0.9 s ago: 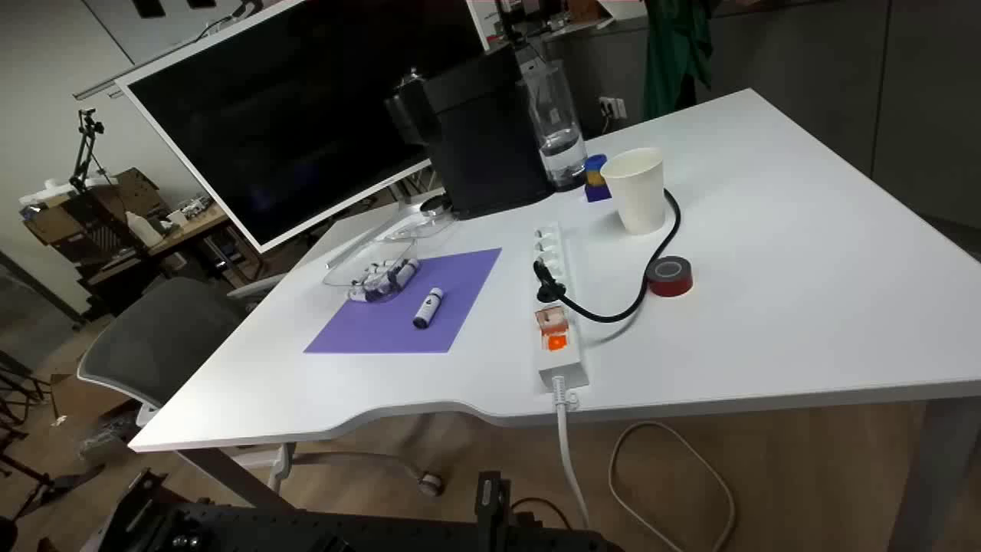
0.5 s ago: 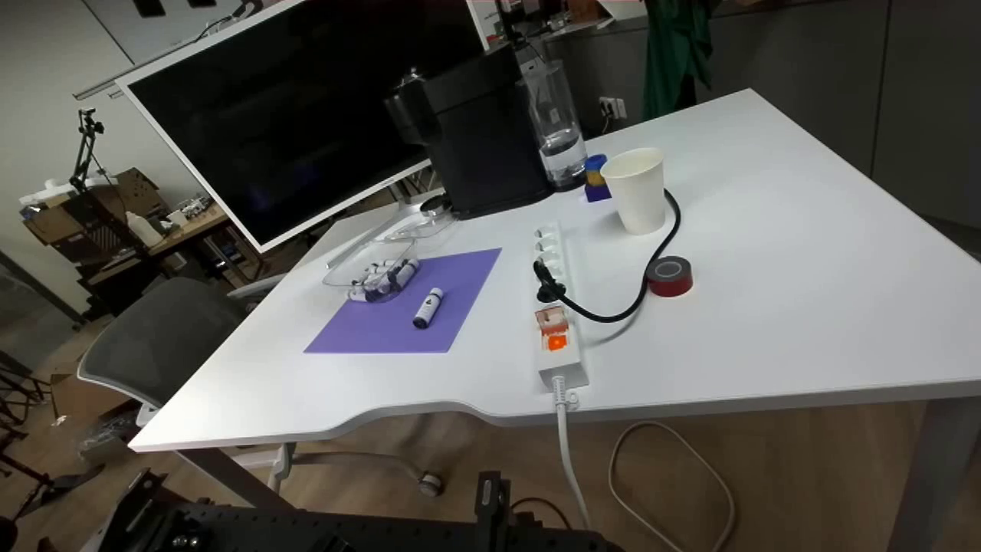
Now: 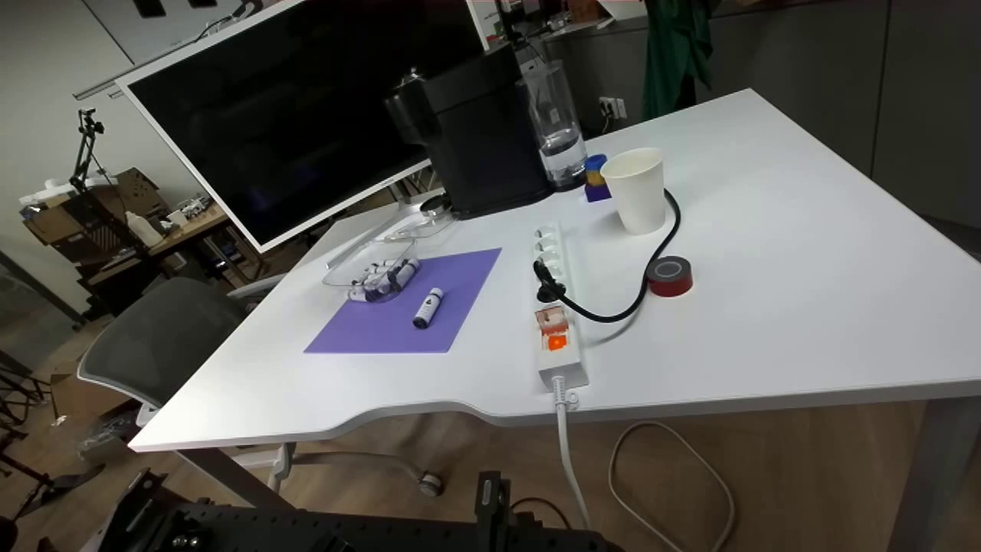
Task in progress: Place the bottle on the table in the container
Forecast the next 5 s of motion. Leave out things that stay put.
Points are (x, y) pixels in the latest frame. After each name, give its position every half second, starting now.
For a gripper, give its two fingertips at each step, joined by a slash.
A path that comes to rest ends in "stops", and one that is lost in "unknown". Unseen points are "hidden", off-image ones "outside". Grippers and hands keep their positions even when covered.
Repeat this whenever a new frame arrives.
small white bottle: (428, 308) (428, 308) (428, 308) (428, 308) (428, 308) (428, 308) (428, 308) (430, 307) (431, 285) (402, 245) (378, 245)
black two-finger gripper: outside (245, 90)/(300, 83) (321, 192)/(377, 176) (361, 271)/(411, 263) (366, 287)/(415, 279) (389, 311)/(438, 303) (406, 323)/(448, 317) (419, 312)/(444, 311) (422, 285)/(441, 284) (393, 246)/(412, 245) (369, 245)/(388, 244)

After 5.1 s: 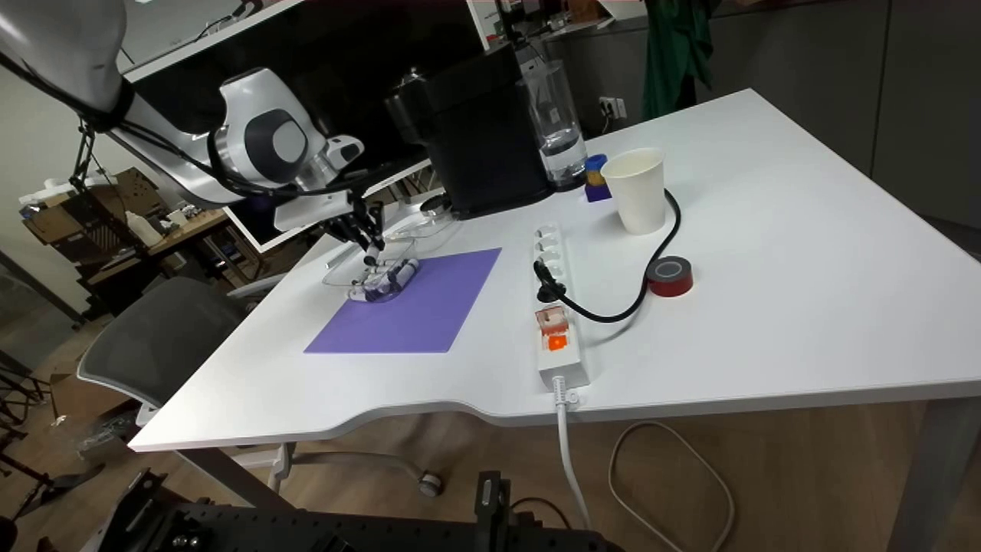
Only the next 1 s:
small white bottle: (374, 250) (374, 276) (374, 278)
black two-finger gripper: (365, 250)/(383, 248) (363, 263)/(391, 257) (356, 278)/(397, 270)

